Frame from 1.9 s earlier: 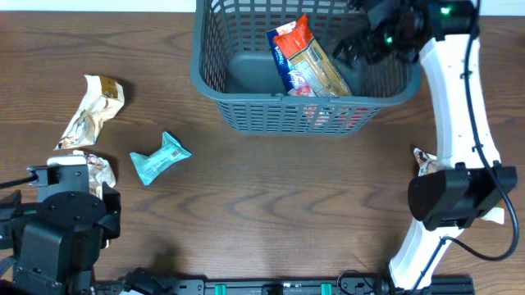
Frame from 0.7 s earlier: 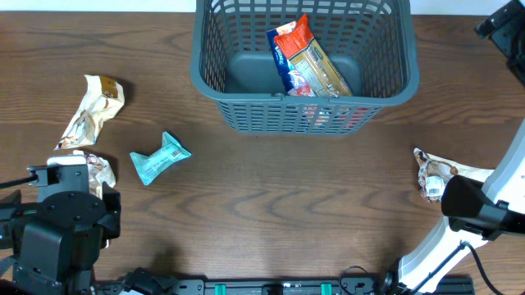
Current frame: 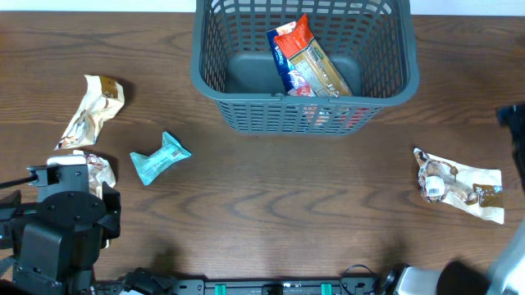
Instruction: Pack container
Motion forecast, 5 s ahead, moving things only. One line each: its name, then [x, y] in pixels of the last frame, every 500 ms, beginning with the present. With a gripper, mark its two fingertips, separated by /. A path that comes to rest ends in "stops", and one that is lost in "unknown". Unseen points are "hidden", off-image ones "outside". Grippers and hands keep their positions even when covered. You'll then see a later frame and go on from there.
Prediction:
cream and brown snack pouch: [459, 186] [459, 186] [459, 186] [459, 186] [460, 185] [461, 185] [461, 184] [461, 181] [489, 123] [523, 53] [417, 41]
robot's right gripper: [511, 139]/outside [511, 180]/[512, 231] [494, 169]/[492, 213] [479, 174]/[477, 213] [465, 171]/[468, 208] [445, 158]/[453, 194] [441, 167]/[449, 203] [444, 184]/[444, 184] [461, 161]/[461, 161] outside [412, 2]/[412, 2]

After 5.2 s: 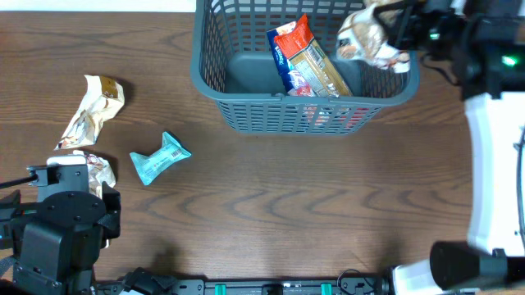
cream and brown snack pouch: [374, 36] [350, 50] [346, 61] stops
robot's left gripper: [22, 191]/[97, 185] [22, 191]/[96, 185] [23, 191]/[96, 185] [23, 191]/[96, 186] [23, 191]/[96, 185] [23, 191]/[96, 185] [23, 191]/[96, 185] [42, 164]/[115, 159] [76, 141]/[145, 144] [63, 129]/[136, 129] [1, 77]/[69, 61]
robot's right gripper: [376, 18]/[376, 18] [350, 58]/[350, 58] [329, 65]/[364, 68] [341, 0]/[382, 1] outside outside outside outside outside outside [523, 105]/outside

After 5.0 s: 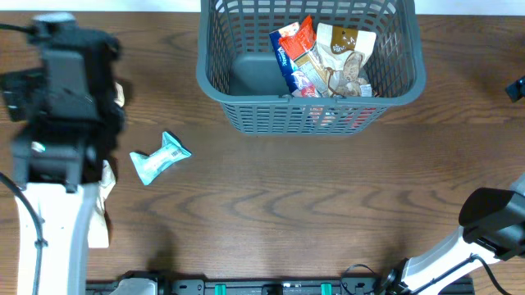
robot's left gripper: [1, 77]/[69, 61] outside outside/[34, 87] [8, 105]/[53, 100] [41, 130]/[78, 124] [55, 97]/[95, 106] [56, 99]/[97, 109] [70, 102]/[109, 111] [67, 118]/[105, 124] [62, 123]/[100, 126] [69, 128]/[106, 131]
robot's right gripper: [523, 105]/outside [523, 105]/outside [523, 104]/outside [520, 103]/outside [518, 103]/outside [508, 98]/outside [507, 98]/outside [507, 97]/outside [507, 97]/outside [504, 96]/outside [503, 96]/outside

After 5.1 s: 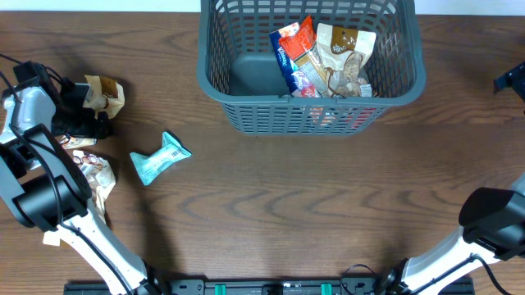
cream and brown snack pouch: [92, 112] [91, 110] [90, 108] [156, 76] [227, 42] [288, 17] [279, 49] [272, 83] stops
robot's left gripper: [70, 128]/[106, 130] [81, 128]/[99, 130] [86, 122]/[89, 122] [82, 71]/[85, 71] outside [264, 7]/[267, 9] [256, 4]/[279, 23] outside/[266, 8] [83, 0]/[154, 24] [1, 114]/[69, 99] [6, 167]/[64, 149]

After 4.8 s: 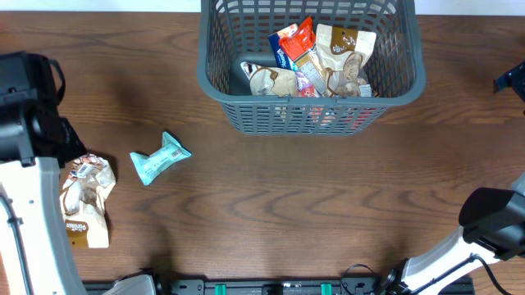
cream and brown snack pouch: [83, 202] [83, 202] [83, 202] [83, 202] [84, 201] [85, 200] [87, 197] [89, 193] [97, 179] [128, 126] [160, 72]
robot's left gripper: outside/[53, 149] [48, 177]/[98, 178] [41, 178]/[89, 169] [53, 181]/[98, 171] [51, 179]/[95, 175] [57, 186]/[98, 184] [58, 193]/[98, 188] [65, 192]/[103, 186] [84, 183]/[87, 183] [70, 165]/[72, 164] [51, 46]/[54, 46]

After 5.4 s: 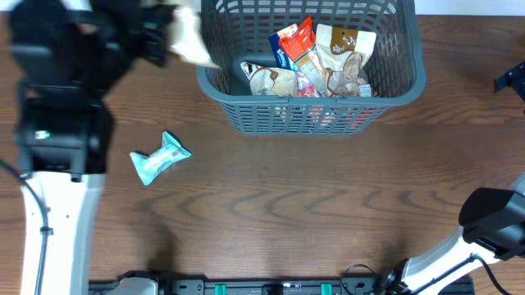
cream and brown snack pouch: [185, 29] [252, 32] [262, 41] [264, 66] stops
robot's left gripper: outside outside [263, 17]/[266, 19] outside/[283, 22] outside [92, 72]/[163, 98] [93, 91]/[149, 114] [100, 123]/[142, 141] [132, 123]/[168, 138] [134, 150]/[167, 162] [126, 153]/[160, 163]

